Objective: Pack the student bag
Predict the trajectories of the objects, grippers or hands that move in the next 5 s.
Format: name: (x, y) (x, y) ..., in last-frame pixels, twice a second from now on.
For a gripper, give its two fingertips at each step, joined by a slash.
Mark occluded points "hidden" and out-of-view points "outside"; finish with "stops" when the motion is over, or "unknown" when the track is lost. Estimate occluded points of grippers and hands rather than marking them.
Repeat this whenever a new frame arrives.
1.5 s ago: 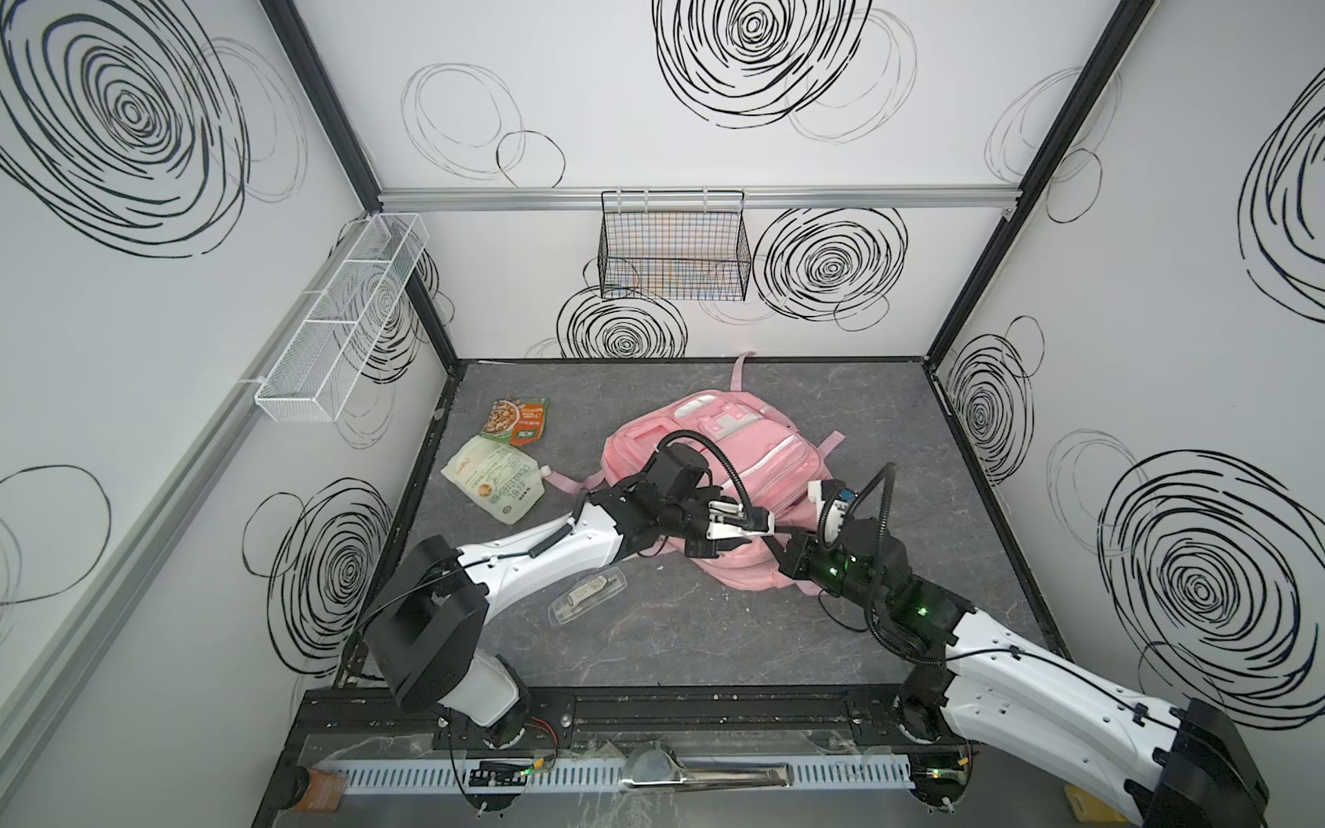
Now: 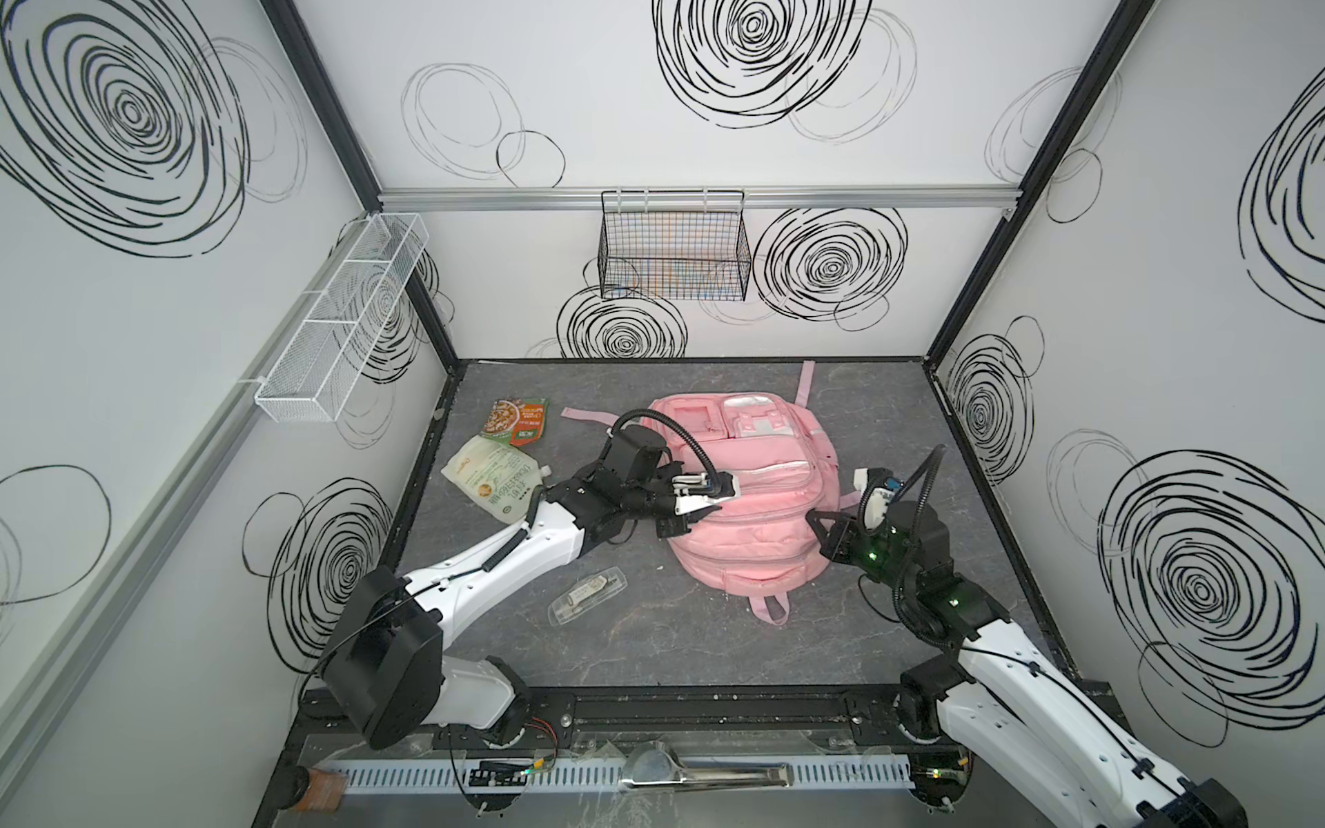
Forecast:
pink backpack: (743, 493) (735, 497) (735, 496) (732, 494) (719, 492) (717, 491) (720, 491) (710, 495) stops
robot's left gripper: (720, 496)/(722, 509) (752, 507)/(755, 531) (756, 521)/(756, 523) (745, 510)/(745, 512) (740, 505)/(740, 507) (734, 501)/(735, 503) (707, 497)/(708, 500) (720, 512)/(720, 514) (721, 474)/(728, 502) (713, 483)/(720, 517) (718, 501)/(720, 514)
robot's right gripper: (805, 516)/(806, 516) (785, 530)/(786, 530) (789, 528)/(790, 528) (815, 511)/(815, 511) (806, 488)/(806, 488) (832, 494)/(832, 494) (865, 492)/(865, 492) (856, 471)/(862, 474) (821, 484)/(840, 484) (765, 508)/(784, 492) (760, 510)/(776, 493)

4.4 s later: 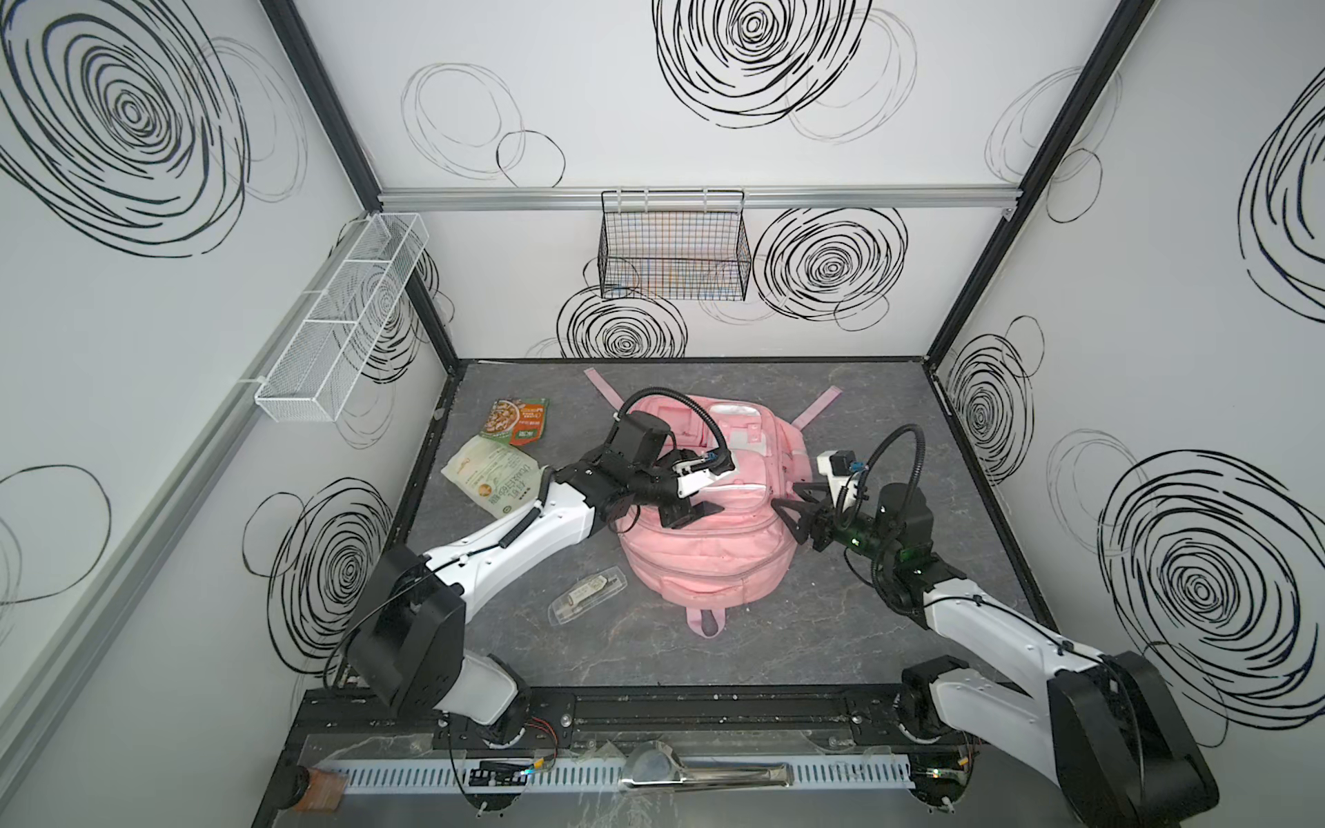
pink backpack: (712, 497) (710, 497) (701, 500) (696, 504) (693, 505) (693, 503) (708, 494) (718, 490) (725, 489) (735, 490) (738, 491)
robot's left gripper: (714, 476)/(722, 509) (717, 495)/(721, 518) (711, 503)/(711, 505) (698, 507)/(698, 509) (695, 507)/(695, 509) (695, 504)/(695, 506) (726, 487)/(727, 489) (755, 481)/(756, 483) (755, 478)/(756, 480) (741, 442)/(755, 455) (735, 463)/(747, 484)
robot's right gripper: (772, 503)/(791, 488) (759, 512)/(776, 495) (760, 508)/(778, 486) (741, 512)/(752, 484) (733, 506)/(737, 481) (738, 499)/(738, 497) (761, 476)/(762, 476) (790, 479)/(791, 479) (782, 487)/(783, 487) (795, 491)/(796, 491) (793, 497)/(794, 497)

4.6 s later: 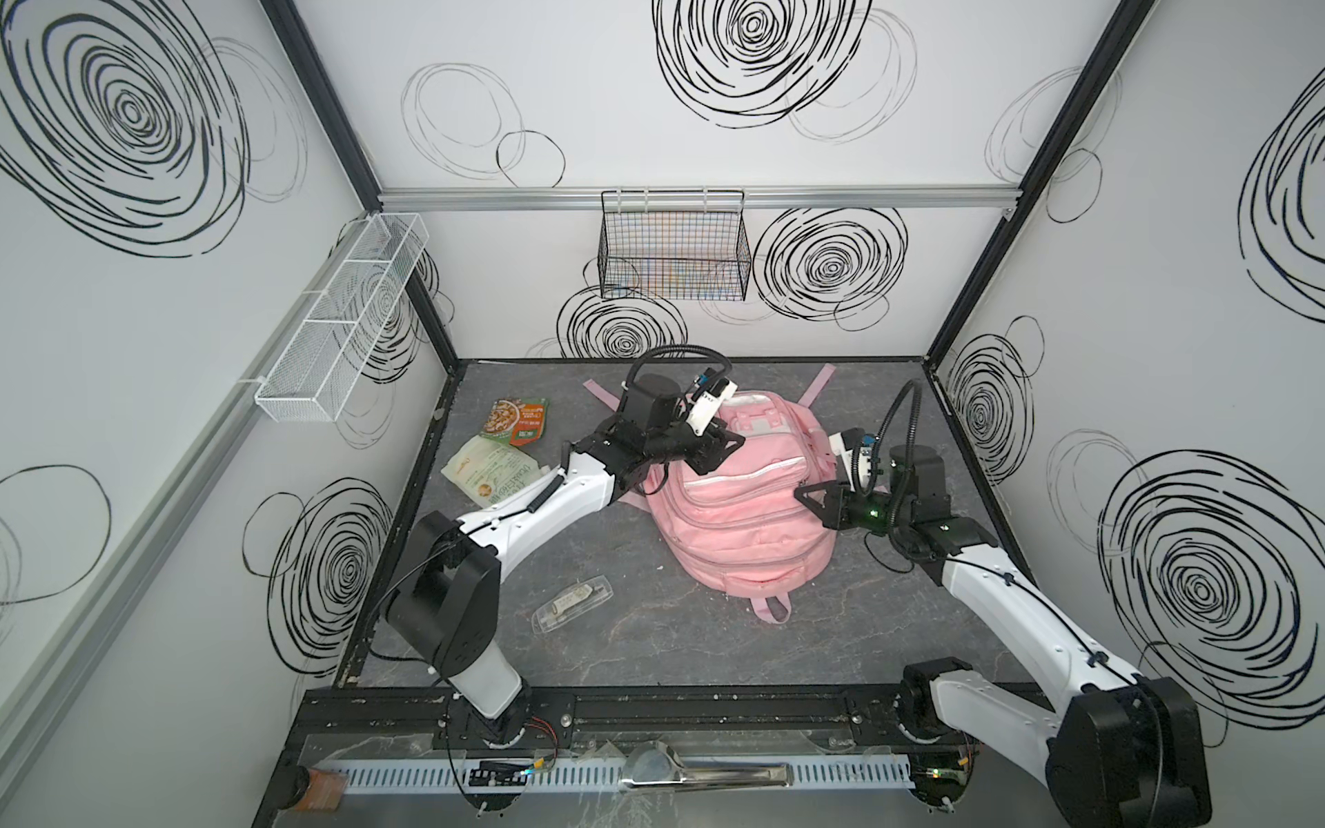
pink backpack: (737, 491) (738, 491) (740, 491) (744, 492) (757, 489) (775, 485) (762, 483) (769, 492) (796, 500) stops
robot's left gripper: (729, 428)/(745, 443) (732, 471)/(744, 492) (730, 490)/(737, 507) (732, 502)/(732, 502) (747, 480)/(747, 480) (752, 456)/(753, 456) (729, 451)/(729, 451) (738, 447)/(738, 447) (723, 406)/(723, 406) (743, 427)/(759, 459) (759, 471)/(759, 494)
robot's right gripper: (794, 493)/(794, 493) (793, 498)/(794, 498) (794, 502)/(795, 501) (800, 498)/(800, 498) (808, 490)/(808, 490) (772, 499)/(772, 499) (790, 485)/(791, 485) (761, 502)/(762, 501) (772, 501)/(773, 501) stops

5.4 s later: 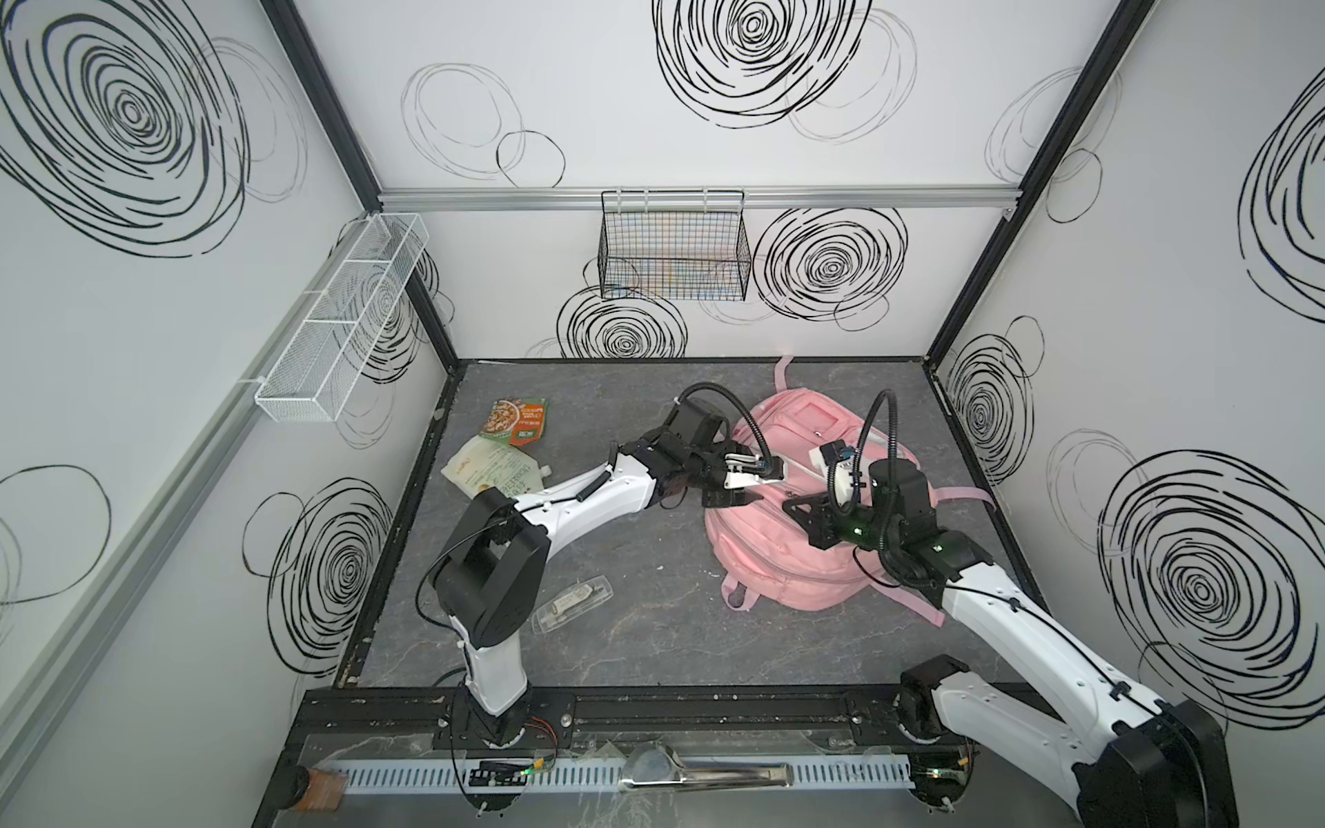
pink backpack: (807, 499) (807, 499) (807, 499) (793, 491) (770, 479) (754, 472) (754, 472) (754, 472) (753, 471) (752, 467) (754, 460)
robot's left gripper: (761, 468)/(761, 496) (757, 464)/(756, 493) (762, 462)/(761, 487) (763, 480)/(763, 482) (741, 473)/(742, 475) (779, 486)/(781, 487) (745, 394)/(762, 400) (740, 434)/(756, 443) (758, 443)/(759, 443) (747, 435)/(748, 435) (750, 429)/(751, 428)
robot's right gripper: (781, 506)/(782, 505) (780, 507)/(781, 506) (780, 507)/(781, 507) (783, 505)/(784, 504) (768, 475)/(769, 475) (790, 475)/(791, 475) (797, 479)/(798, 479) (793, 482)/(794, 481) (792, 481)/(793, 481) (786, 491)/(787, 491) (749, 516)/(750, 516)

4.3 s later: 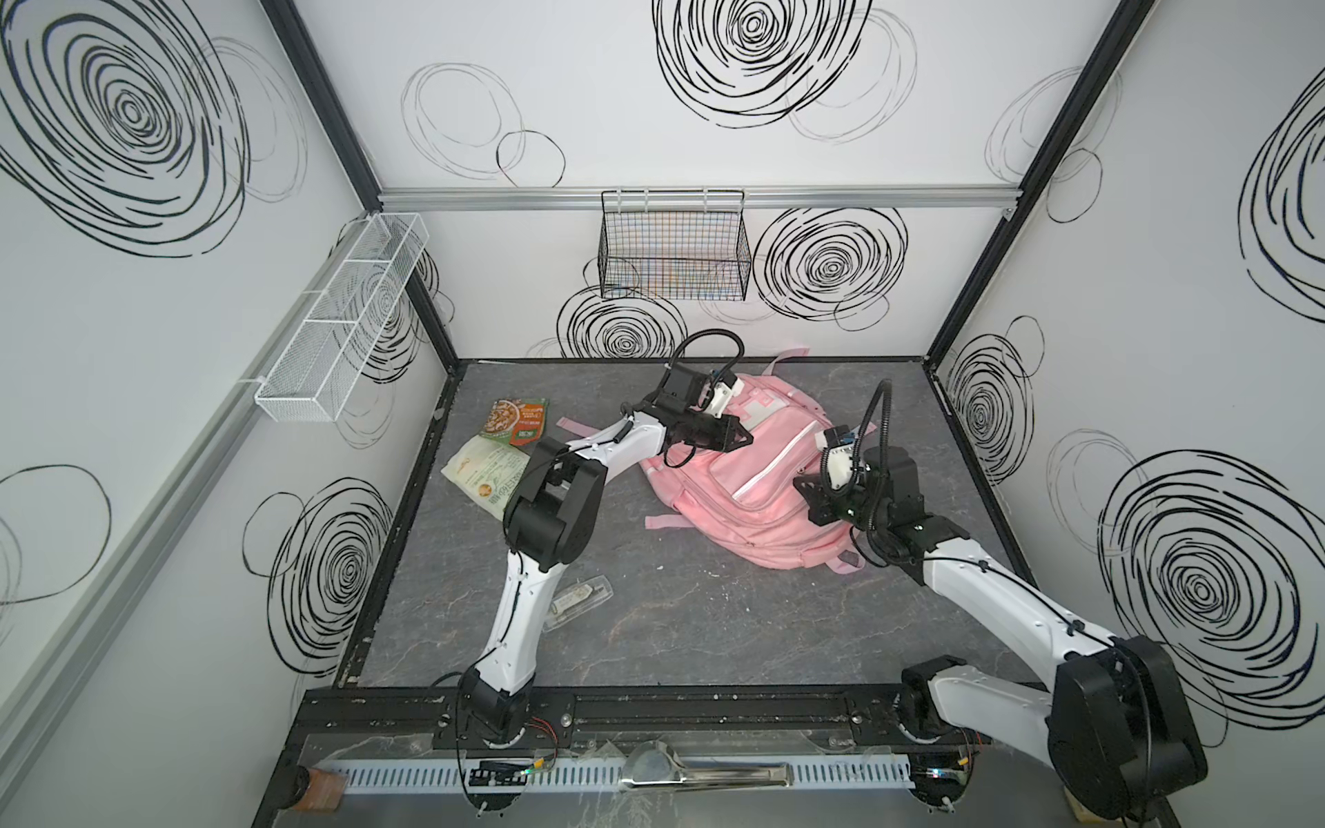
clear plastic pencil case: (571, 604) (571, 604) (571, 604) (571, 604) (571, 604) (571, 604) (571, 604) (600, 584) (742, 492) (863, 437) (891, 443)
robot's left gripper: (750, 440)/(751, 440) (749, 429)/(750, 429) (749, 422)/(751, 422) (724, 356)/(743, 357) (571, 413)/(620, 417) (487, 463)/(542, 450) (486, 469)/(541, 455) (491, 460)/(547, 449) (566, 410)/(620, 412) (740, 424)/(781, 445) (783, 454)/(818, 477)
robot's right gripper: (792, 481)/(793, 481) (763, 513)/(764, 513) (736, 509)/(738, 508) (727, 497)/(748, 479) (628, 603)/(623, 559) (571, 629)/(562, 588) (566, 624)/(558, 587) (580, 613)/(577, 588) (682, 505)/(695, 487) (877, 424)/(900, 428) (876, 436)/(896, 442)

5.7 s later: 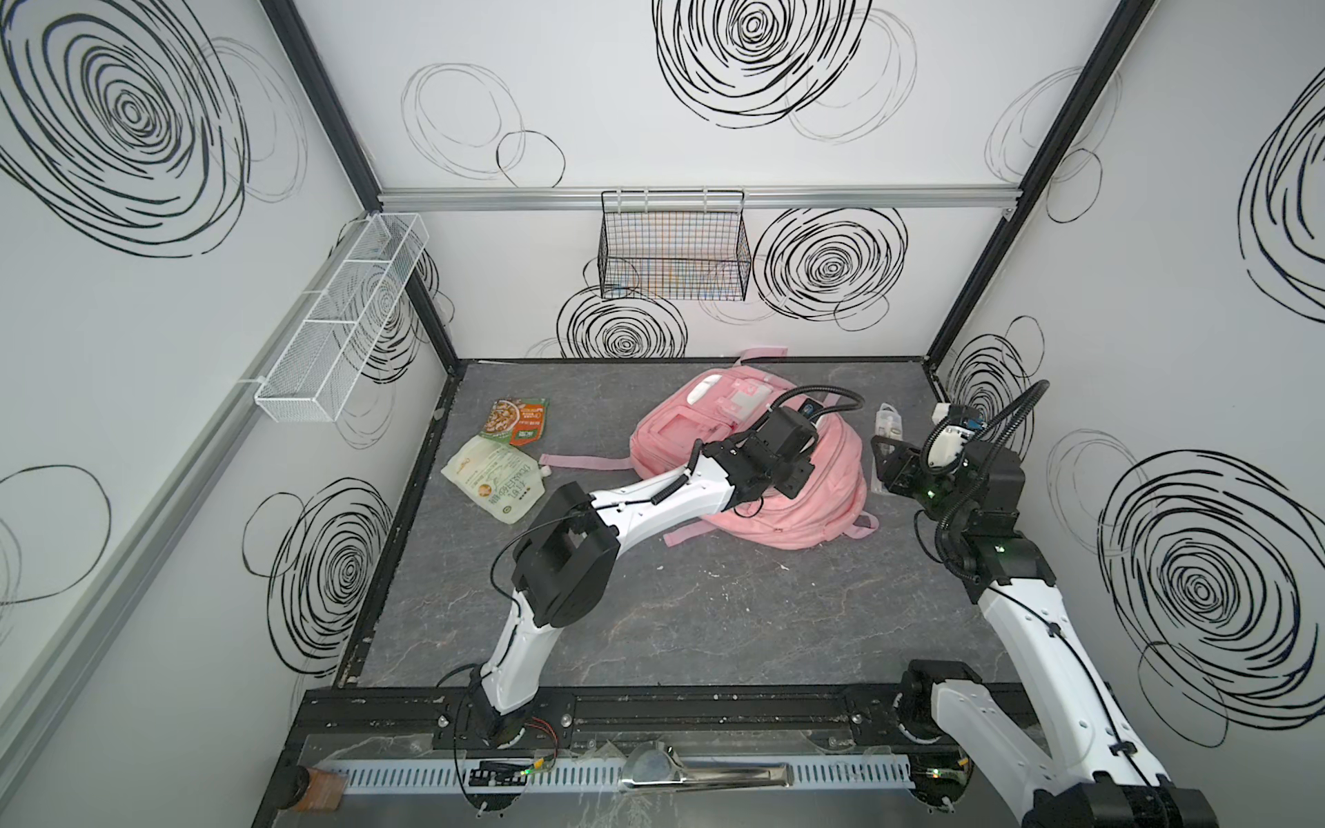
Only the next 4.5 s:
clear plastic pencil case: (886, 447) (882, 451) (882, 451) (880, 451) (880, 451) (845, 464) (815, 446) (802, 438) (796, 437) (789, 435)
robot's left gripper: (789, 453)/(801, 461) (795, 455)/(805, 462) (790, 451)/(813, 465) (794, 451)/(807, 460) (801, 454)/(802, 455) (790, 427)/(792, 428) (788, 423)/(790, 424) (789, 427)/(791, 427) (788, 422)/(790, 422) (783, 417)/(784, 418)
robot's right gripper: (874, 438)/(893, 444) (871, 442)/(890, 448) (869, 442)/(889, 448) (867, 444)/(886, 449) (866, 444)/(885, 449) (829, 448)/(846, 453) (794, 418)/(805, 428) (788, 418)/(794, 431) (785, 414)/(790, 428) (773, 409)/(783, 429)

